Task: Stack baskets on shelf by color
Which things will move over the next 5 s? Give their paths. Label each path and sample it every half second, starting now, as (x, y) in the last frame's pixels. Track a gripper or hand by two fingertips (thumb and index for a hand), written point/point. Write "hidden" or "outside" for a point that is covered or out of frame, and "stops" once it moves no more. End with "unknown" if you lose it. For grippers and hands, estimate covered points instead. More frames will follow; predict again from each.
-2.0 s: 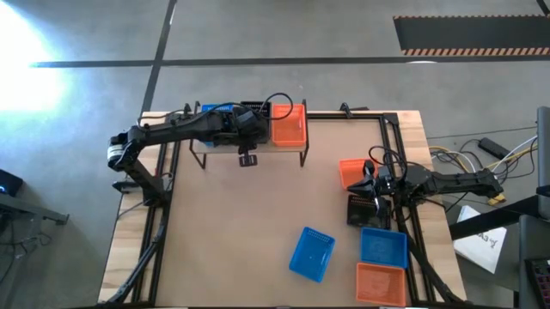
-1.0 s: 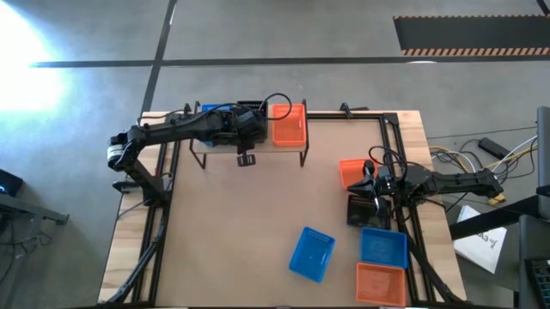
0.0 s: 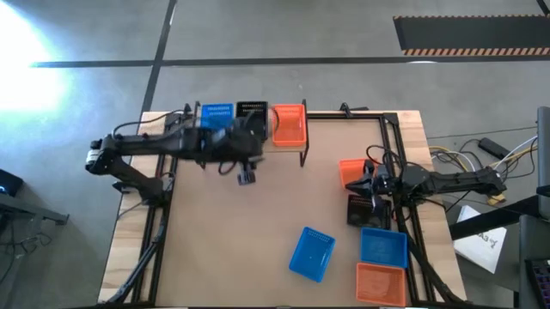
orange basket: (359, 173) (358, 173) (355, 171) (355, 162) (345, 150) (317, 132) (289, 114) (289, 120) stops
robot's left gripper: (263, 146)/(264, 157) (278, 182)/(280, 193) (269, 187)/(273, 196) (269, 187)/(273, 196) (269, 187)/(273, 196) (269, 187)/(273, 196) (268, 187)/(272, 196) (268, 187)/(272, 196) (268, 187)/(272, 197) (269, 191)/(273, 201) (285, 245)/(281, 256)
robot's right gripper: (345, 186)/(345, 186) (344, 176)/(345, 174) (333, 177)/(340, 171) (338, 176)/(339, 175) (333, 163)/(333, 163) (294, 139)/(294, 139) (291, 131)/(291, 131) (291, 132)/(292, 127) (293, 142)/(293, 137) (317, 196)/(317, 193) (338, 211)/(338, 208)

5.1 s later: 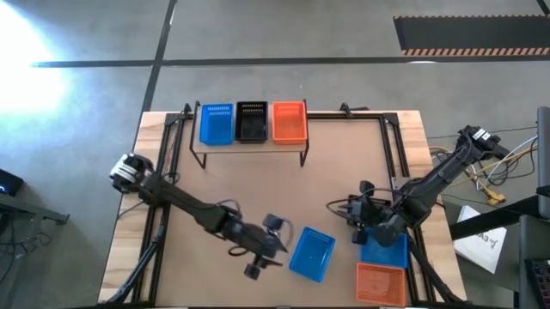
blue basket: (312, 254) (312, 254) (312, 254) (294, 236) (276, 218) (255, 200) (231, 190) (231, 189) (232, 190) (233, 194) (241, 178)
robot's left gripper: (288, 252)/(283, 263) (292, 266)/(283, 274) (298, 261)/(289, 267) (295, 253)/(289, 258) (296, 244)/(295, 244) (265, 204)/(265, 204) (251, 190)/(253, 193) (233, 203)/(230, 215) (220, 202)/(217, 208) (231, 211)/(231, 211) (236, 196)/(236, 196)

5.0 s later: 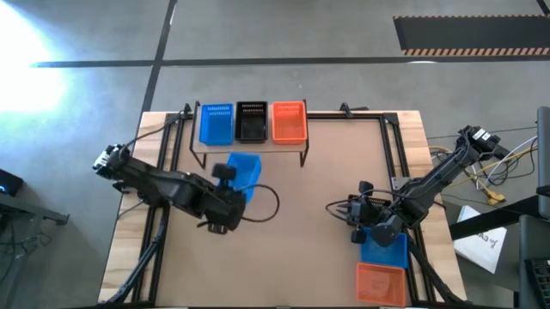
blue basket: (241, 178) (215, 108) (211, 116) (212, 122) (214, 125) stops
robot's left gripper: (236, 196)/(236, 196) (221, 132)/(221, 132) (215, 135)/(215, 135) (216, 136)/(217, 140) (216, 132)/(219, 139) (244, 162)/(247, 169) (267, 201)/(269, 208) stops
robot's right gripper: (337, 210)/(337, 208) (337, 210)/(337, 208) (337, 210)/(337, 208) (337, 210)/(337, 208) (337, 210)/(337, 208) (339, 217)/(340, 214) (347, 216)/(350, 210) (342, 210)/(348, 205) (344, 212)/(349, 208) (348, 213)/(355, 207) (347, 220)/(353, 212)

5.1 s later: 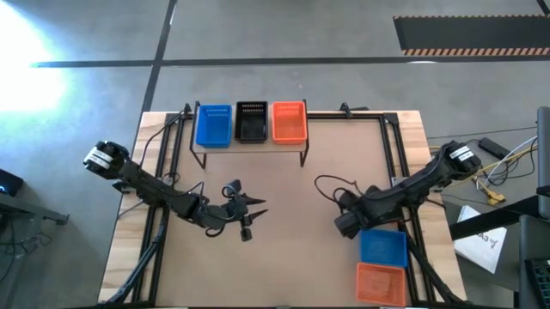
black basket: (369, 207) (368, 206) (368, 205) (368, 203) (363, 201) (341, 200) (289, 173) (255, 127) (251, 112) (252, 118) (253, 120)
robot's left gripper: (266, 202)/(267, 209) (265, 202)/(267, 209) (265, 202)/(267, 209) (265, 202)/(267, 209) (265, 202)/(267, 209) (265, 203)/(267, 210) (247, 202)/(250, 208) stops
robot's right gripper: (349, 218)/(356, 210) (348, 223)/(354, 214) (347, 224)/(352, 215) (344, 214)/(350, 206) (341, 207)/(347, 200) (340, 215)/(340, 215) (297, 207)/(297, 206) (260, 127)/(260, 127) (252, 127)/(252, 126) (257, 128)/(257, 124) (269, 140)/(269, 129)

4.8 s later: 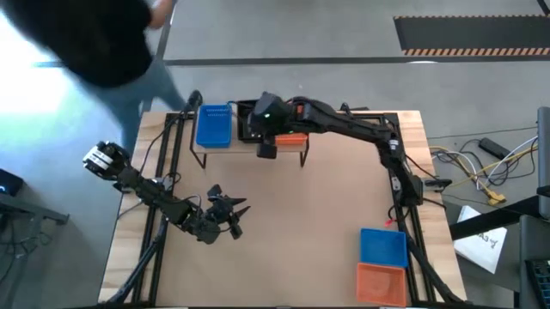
blue basket: (383, 248) (383, 248) (383, 248) (384, 248) (382, 243) (345, 228) (318, 221) (314, 219) (310, 219) (304, 221) (298, 218)
hand on the left: outside outside outside outside outside outside outside outside outside (92, 38)/(98, 51) (10, 175)/(6, 187)
robot's left gripper: (247, 200)/(250, 206) (247, 200)/(250, 206) (253, 202)/(256, 208) (256, 201)/(259, 208) (256, 201)/(259, 208) (260, 201)/(263, 207) (284, 223)/(283, 231) (302, 220)/(296, 232) (301, 218)/(299, 224) (293, 229)/(292, 229) (290, 229)/(290, 229)
robot's right gripper: (258, 128)/(260, 119) (300, 191)/(298, 182) (352, 238)/(352, 232) (360, 247)/(367, 238) (355, 251)/(361, 244) (335, 241)/(335, 241) (320, 244)/(319, 244) (317, 241)/(317, 241) (316, 241)/(316, 241) (309, 241)/(307, 237) (307, 246)/(303, 235)

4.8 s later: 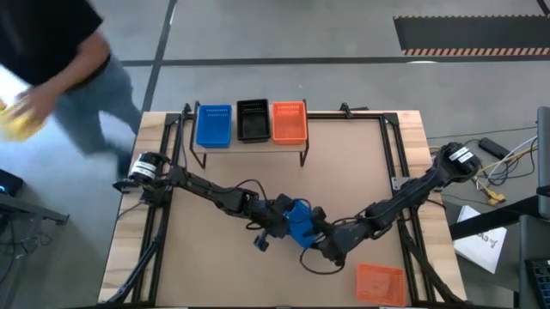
blue basket: (301, 223) (294, 209) (238, 137) (215, 106) (211, 113) (211, 121) (215, 126) (219, 127) (220, 127) (216, 128) (216, 126)
hand on the left: (13, 105)/(9, 118) (6, 282)/(2, 290) outside outside outside outside outside outside outside outside outside
robot's left gripper: (290, 231)/(290, 231) (288, 225)/(288, 225) (248, 154)/(248, 154) (225, 118)/(225, 118) (219, 123)/(219, 123) (222, 129)/(222, 129) (225, 128)/(231, 131) (222, 136)/(227, 146) (211, 140)/(211, 147) (216, 148)/(217, 149) (219, 141)/(219, 146)
robot's right gripper: (306, 245)/(301, 235) (323, 236)/(322, 227) (340, 234)/(340, 230) (340, 232)/(340, 229) stops

